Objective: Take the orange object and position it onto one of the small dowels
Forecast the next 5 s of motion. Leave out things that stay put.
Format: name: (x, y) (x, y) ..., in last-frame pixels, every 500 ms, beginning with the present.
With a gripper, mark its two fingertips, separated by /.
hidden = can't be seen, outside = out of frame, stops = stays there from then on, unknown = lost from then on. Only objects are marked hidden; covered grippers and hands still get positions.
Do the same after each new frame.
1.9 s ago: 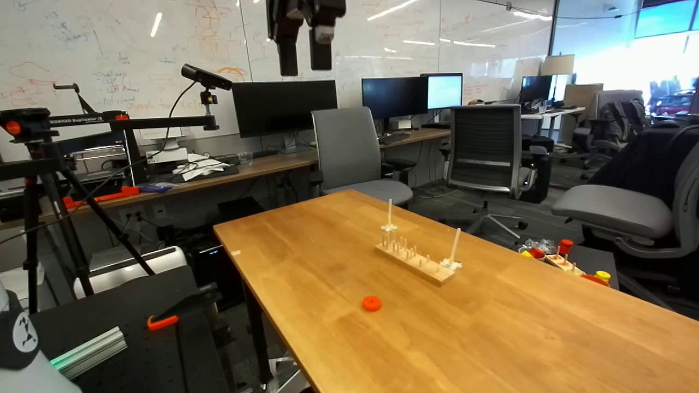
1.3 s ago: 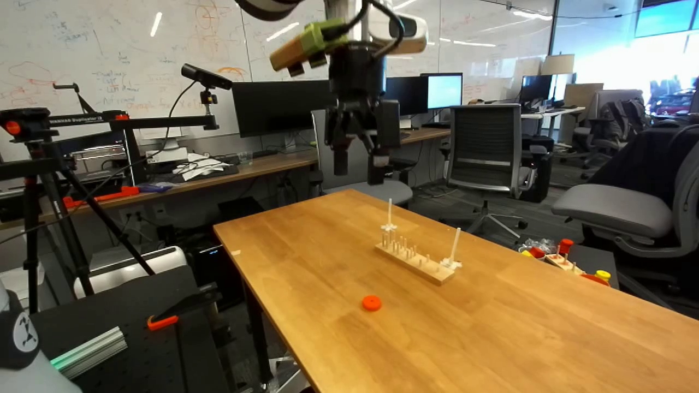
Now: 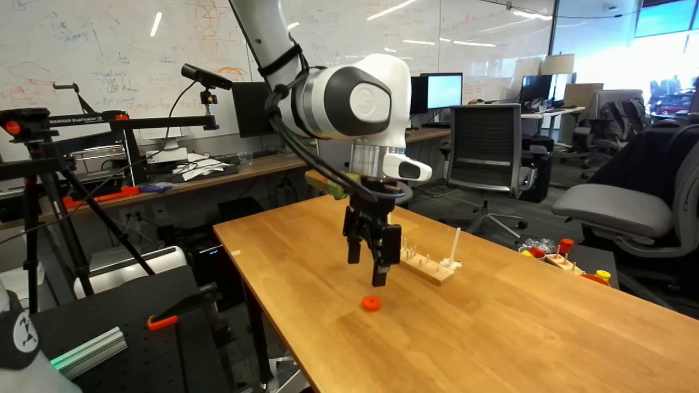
orange ring: (371, 303) (371, 303) (371, 303) (371, 303) (371, 303) (371, 303) (390, 292) (409, 279) (419, 248) (422, 243) (418, 249)
gripper: (378, 284)/(354, 264) (383, 297)/(361, 277) (384, 303)/(363, 283) (380, 309)/(363, 286) (382, 313)/(365, 289) (380, 313)/(370, 299) (391, 313)/(383, 302) (418, 288)/(409, 278) (428, 252)/(418, 244) (431, 245)/(422, 237) (425, 254)/(416, 247)

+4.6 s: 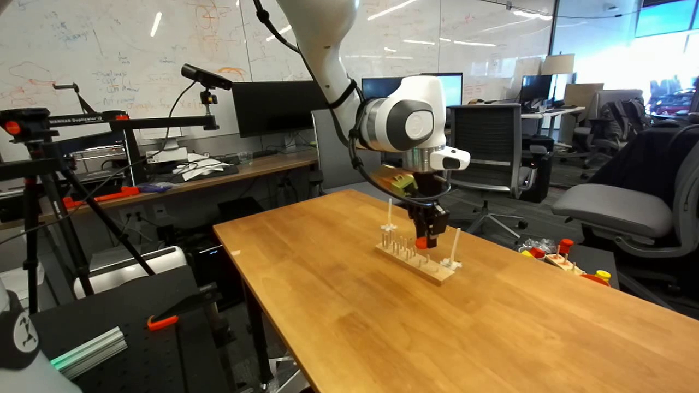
orange ring: (423, 242) (417, 250) (418, 252) (420, 255) stops
gripper: (431, 246)/(422, 239) (424, 255)/(415, 247) (426, 257)/(417, 249) (428, 260)/(419, 252) (431, 261)/(422, 253) (434, 262)/(425, 254) (434, 262)/(425, 254) (432, 262)/(423, 253) (430, 262)/(422, 254) (432, 264)/(424, 255) (434, 273)/(418, 256)

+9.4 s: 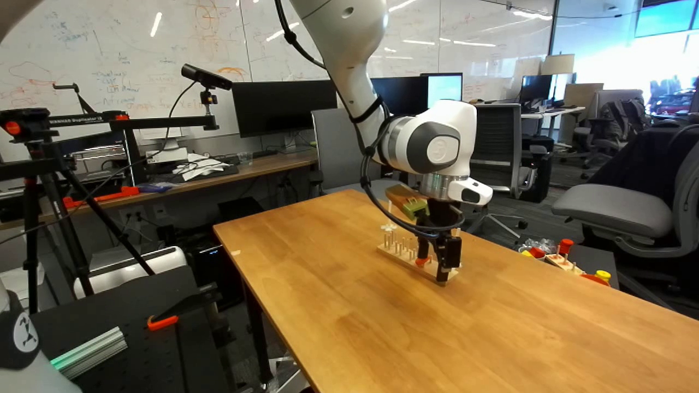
gripper: (441, 280)/(423, 259) (446, 284)/(427, 262) (447, 278)/(428, 257) (439, 264)/(421, 245) (434, 267)/(416, 248) (435, 272)/(416, 253) (439, 276)/(420, 256) (440, 284)/(422, 263) (444, 282)/(425, 261) (447, 275)/(428, 256) (447, 276)/(428, 256)

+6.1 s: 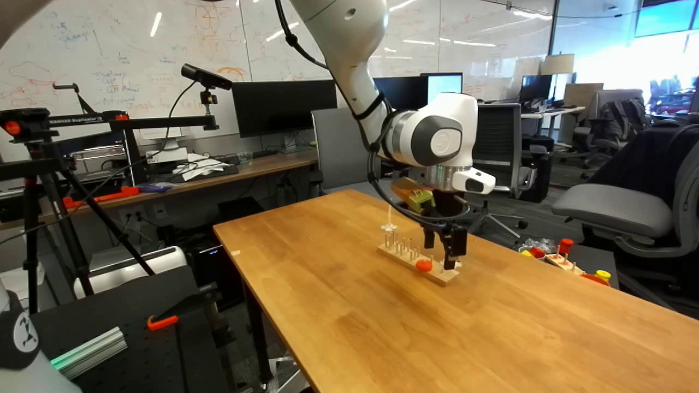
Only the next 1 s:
gripper: (448, 269)/(429, 249) (423, 212)/(404, 197) (359, 198)/(340, 186)

